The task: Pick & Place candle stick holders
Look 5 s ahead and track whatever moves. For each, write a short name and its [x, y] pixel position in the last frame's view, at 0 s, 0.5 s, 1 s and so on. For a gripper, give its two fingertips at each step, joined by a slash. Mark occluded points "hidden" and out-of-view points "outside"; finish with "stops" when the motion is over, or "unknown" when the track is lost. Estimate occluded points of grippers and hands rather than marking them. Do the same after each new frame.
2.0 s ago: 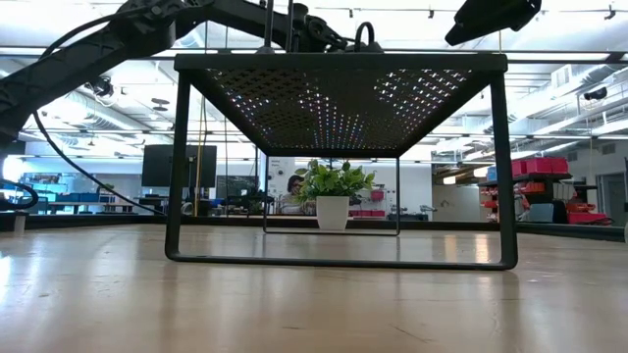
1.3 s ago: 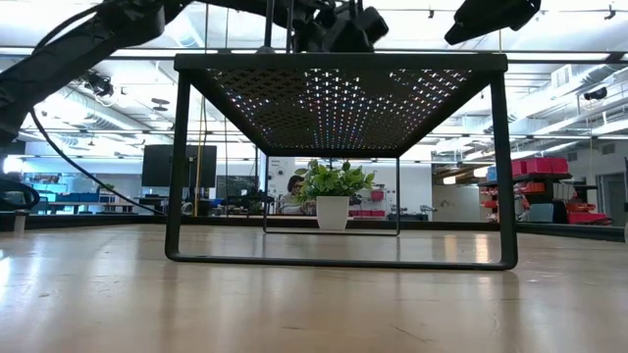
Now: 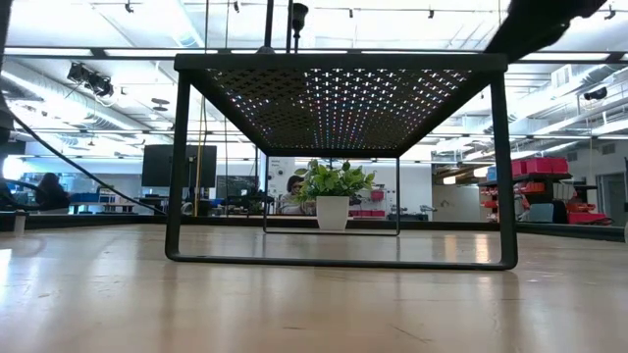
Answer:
robot's left gripper: outside outside [167, 27]/outside [163, 65]/[132, 17] [153, 64]/[138, 34] [143, 58]/[105, 20] [139, 64]/[100, 21] [137, 64]/[95, 18] stops
robot's right gripper: [483, 65]/[480, 73] [564, 49]/[553, 63] outside outside outside outside outside outside outside outside outside

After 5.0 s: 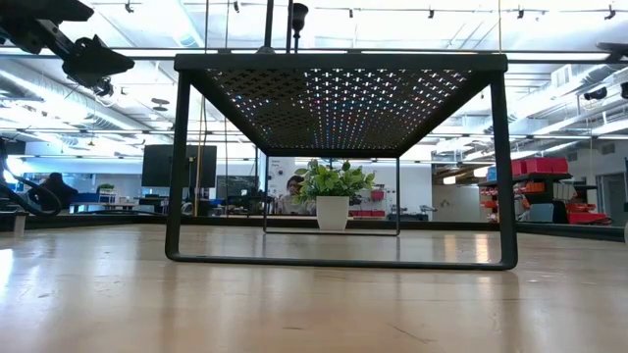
robot's left gripper: [136, 65]/[95, 17] [131, 79]/[91, 33] stops

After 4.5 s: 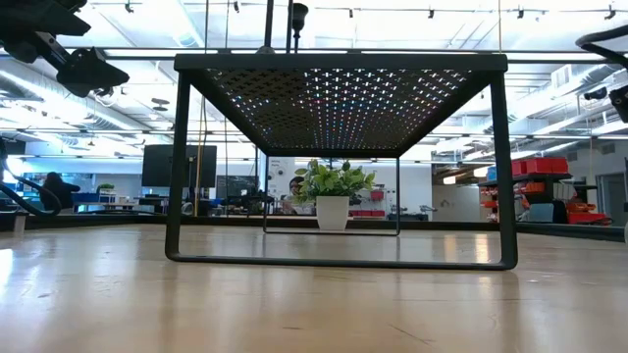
robot's right gripper: outside outside outside outside outside [594, 84]/[594, 84] [428, 73]/[428, 73] [395, 99]/[395, 99] [398, 98]/[398, 98] [389, 97]/[393, 99] [387, 96]/[395, 100]

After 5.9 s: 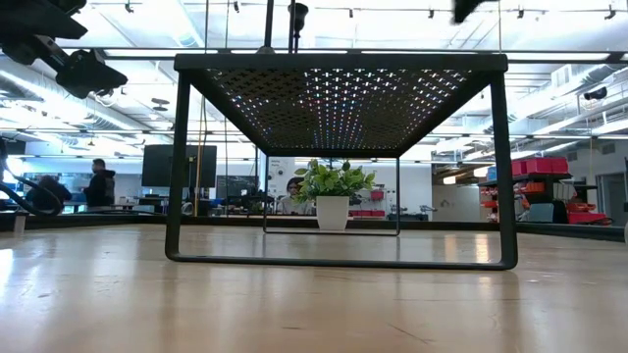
patterned round ceramic candle holder: hidden hidden hidden hidden hidden [626, 234] [624, 236] [625, 235] [626, 227] [616, 135] [517, 12]
robot's right gripper: [459, 8]/[459, 23] outside outside outside outside outside outside outside outside outside [522, 22]/[522, 22]

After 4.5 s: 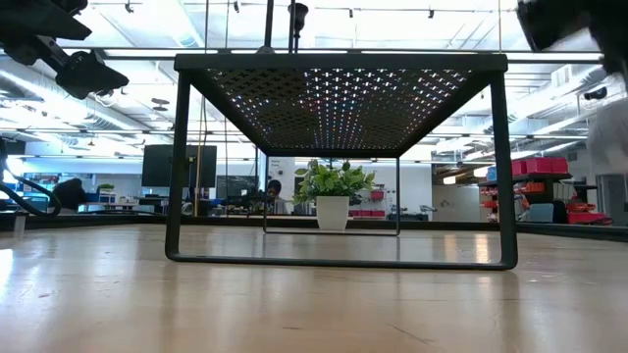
patterned round ceramic candle holder: [616, 135] [517, 12] [431, 29] [402, 39] [399, 51] stops
robot's left gripper: [131, 83]/[92, 38] [131, 83]/[93, 38] [132, 84]/[96, 40] [131, 88]/[95, 45] [131, 87]/[95, 45] [131, 87]/[95, 45] [130, 88]/[93, 45] [130, 89]/[94, 47] [133, 95]/[100, 58] stops
robot's right gripper: outside [522, 22]/[522, 22] [436, 53]/[436, 53] [414, 70]/[414, 70] [409, 66]/[410, 69] [409, 42]/[413, 53] outside outside outside outside [586, 15]/[580, 28]

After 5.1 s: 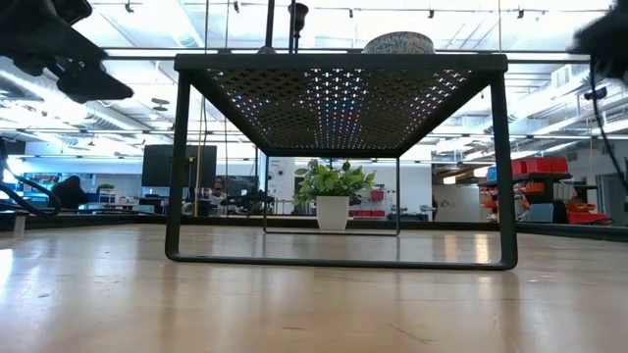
robot's left gripper: [136, 96]/[108, 61] [140, 93]/[118, 64] [154, 63]/[141, 37] [165, 74]/[158, 51] [181, 99]/[176, 81] [180, 102]/[174, 82] [180, 102]/[171, 80] [180, 100]/[171, 77] [186, 88]/[189, 60] [163, 79]/[166, 48] [154, 90]/[156, 60]
robot's right gripper: [575, 39]/[570, 51] [585, 48]/[577, 59] [529, 57]/[523, 64] [507, 78]/[504, 82] [497, 103]/[496, 105] stops

